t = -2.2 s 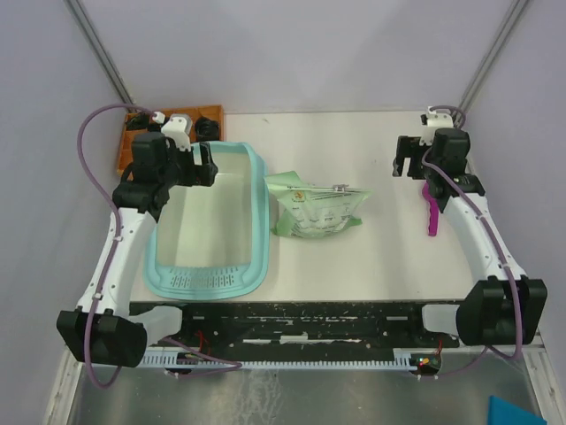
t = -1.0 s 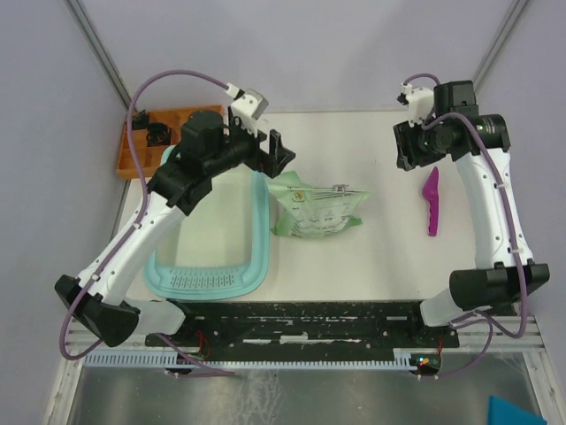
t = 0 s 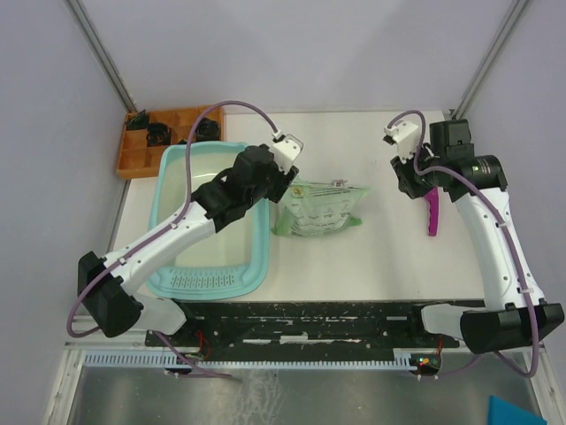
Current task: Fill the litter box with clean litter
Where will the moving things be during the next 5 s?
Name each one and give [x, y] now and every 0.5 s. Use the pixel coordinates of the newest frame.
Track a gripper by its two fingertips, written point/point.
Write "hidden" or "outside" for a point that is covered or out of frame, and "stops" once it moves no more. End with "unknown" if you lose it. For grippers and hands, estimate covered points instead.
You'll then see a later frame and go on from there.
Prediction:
green litter bag: [318, 207] [319, 214] [319, 220] [319, 220] [319, 220] [324, 220] [325, 218] [324, 215] stops
white bag sealing clip: [337, 184] [339, 203] [341, 218] [341, 218] [341, 218] [340, 219] [342, 215] [343, 208] [342, 205] stops
robot's left gripper: [269, 169]/[284, 180] [255, 156]/[285, 168] [250, 152]/[282, 163] [265, 166]/[294, 182] [288, 202]/[310, 228] [276, 220]/[292, 240] [276, 228]/[276, 228] [293, 200]/[294, 201] [294, 194]/[294, 194] [289, 198]/[289, 198] [290, 198]/[290, 198]
robot's right gripper: [400, 187]/[405, 183] [385, 152]/[401, 146] [380, 152]/[399, 146] [379, 171]/[395, 161] [387, 209]/[401, 195] [383, 201]/[394, 189] [385, 250]/[391, 234] [380, 238]/[383, 218] [361, 209]/[364, 191] [354, 209]/[357, 192] [347, 212]/[349, 194]

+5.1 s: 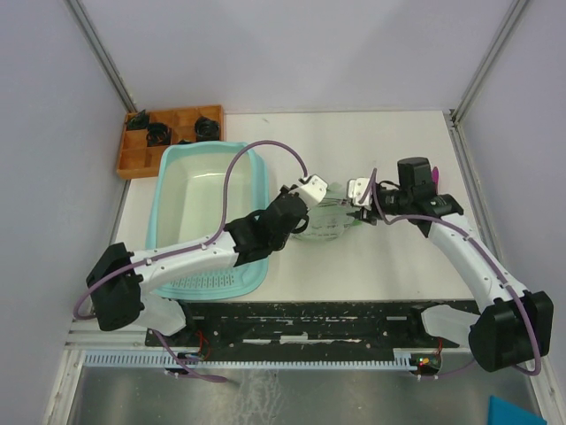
white bag sealing clip: [341, 202] [341, 201] [341, 200] [341, 199] [341, 198] [341, 198] [341, 198] [348, 185] [386, 148] [438, 156] [455, 203]
robot's right gripper: [347, 213]/[348, 196] [347, 210]/[348, 200] [348, 205]/[349, 198] [346, 214]/[350, 192] [346, 203]/[349, 188] [343, 204]/[347, 187] [342, 200]/[342, 197] [346, 195]/[346, 195] [385, 130]/[385, 130] [460, 145]/[460, 145] [455, 200]/[455, 200]

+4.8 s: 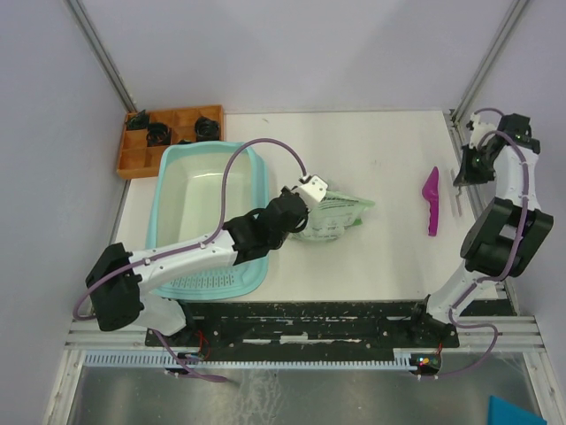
white bag sealing clip: [456, 193] [454, 212] [453, 218] [446, 219] [449, 220] [449, 219] [449, 219] [449, 219] hidden [449, 219] [449, 219]
magenta plastic scoop: [432, 200] [430, 201] [423, 201] [412, 204] stops
robot's left gripper: [295, 202]/[295, 202] [295, 203]/[295, 203] [297, 203]/[297, 203] [297, 202]/[297, 202] [297, 203]/[297, 203] [297, 202]/[297, 202] [295, 199]/[299, 202] [287, 206]/[293, 211] [275, 211]/[282, 216] [266, 220]/[279, 229] [277, 223]/[290, 235]
robot's right gripper: [458, 183]/[458, 183] [460, 205]/[460, 205] [457, 210]/[457, 210] [447, 210]/[453, 210] [446, 207]/[457, 207] [443, 187]/[455, 185] [397, 193]/[402, 185] [385, 201]/[386, 197] [363, 209]/[363, 204] [364, 212]/[364, 212] [372, 216]/[372, 216]

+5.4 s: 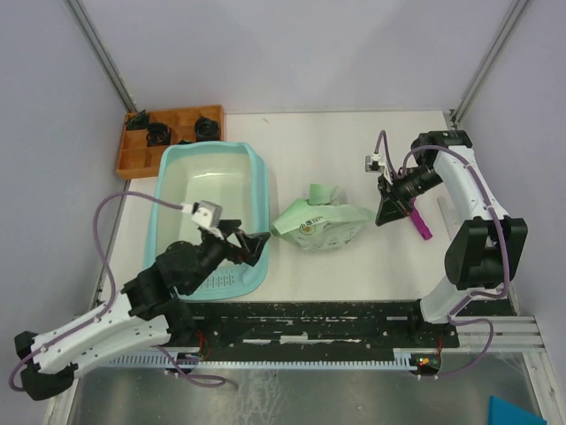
green litter bag: [322, 221] [322, 221] [322, 221] [321, 221] [321, 220] [321, 220] [322, 220] [324, 220] [328, 211] stops
robot's left gripper: [243, 220]/[269, 231] [260, 219]/[281, 212] [278, 232]/[291, 223] [280, 204]/[288, 200] [291, 210]/[303, 209] [312, 196]/[321, 201] [302, 214]/[306, 217] [309, 206]/[309, 206] [296, 189]/[296, 189] [299, 191]/[299, 191] [308, 192]/[308, 192]
robot's right gripper: [375, 223]/[375, 222] [375, 222]/[375, 222] [376, 223]/[376, 222] [375, 223]/[375, 223] [377, 223]/[378, 223] [380, 220]/[380, 220] [380, 219]/[380, 219] [388, 202]/[388, 202] [393, 186]/[393, 186] [369, 186]/[373, 175] [367, 195]/[366, 185]

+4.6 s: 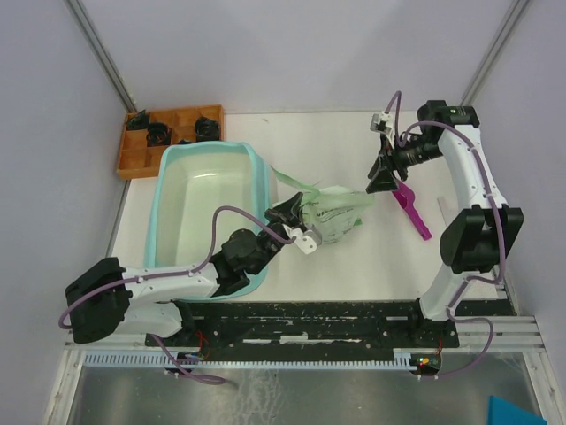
green litter bag: [329, 212] [329, 213] [329, 214] [328, 215] [329, 217] [329, 216] [329, 213] [341, 202] [340, 202] [334, 207] [333, 209]
robot's left gripper: [303, 192]/[303, 192] [310, 192]/[310, 192] [310, 195]/[310, 195] [313, 201]/[313, 201] [331, 200]/[331, 200] [326, 199]/[326, 199] [326, 194]/[326, 194] [339, 148]/[339, 148] [321, 155]/[321, 155] [292, 179]/[292, 179] [296, 182]/[296, 182]
robot's right gripper: [366, 189]/[368, 177] [366, 190]/[366, 181] [358, 191]/[357, 182] [355, 215]/[353, 207] [366, 243]/[365, 236] [362, 224]/[364, 209] [358, 217]/[358, 217] [366, 202]/[366, 202] [364, 200]/[364, 200] [368, 208]/[371, 197] [352, 191]/[355, 183]

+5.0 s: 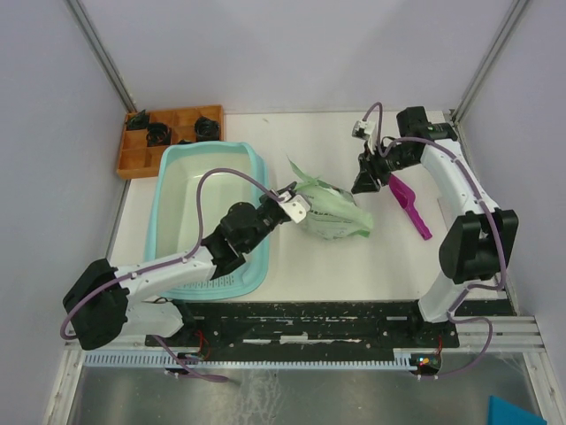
green litter bag: [333, 209] [333, 208] [334, 209] [335, 209] [334, 210] [334, 210] [334, 210] [334, 210] [334, 206] [335, 202] [337, 196]
robot's left gripper: [296, 181]/[296, 181] [301, 179]/[301, 179] [301, 180]/[301, 180] [298, 184]/[298, 184] [298, 184]/[298, 184] [299, 184]/[299, 184] [299, 185]/[299, 185] [300, 186]/[300, 186] [302, 187]/[302, 187] [308, 179]/[308, 179] [310, 166]/[310, 166]
robot's right gripper: [351, 191]/[355, 183] [355, 221]/[356, 211] [350, 214]/[353, 205] [349, 192]/[352, 182] [348, 200]/[350, 190] [349, 202]/[351, 192] [348, 210]/[349, 201] [342, 220]/[343, 211] [343, 196]/[343, 196] [357, 173]/[357, 173] [366, 163]/[378, 152]

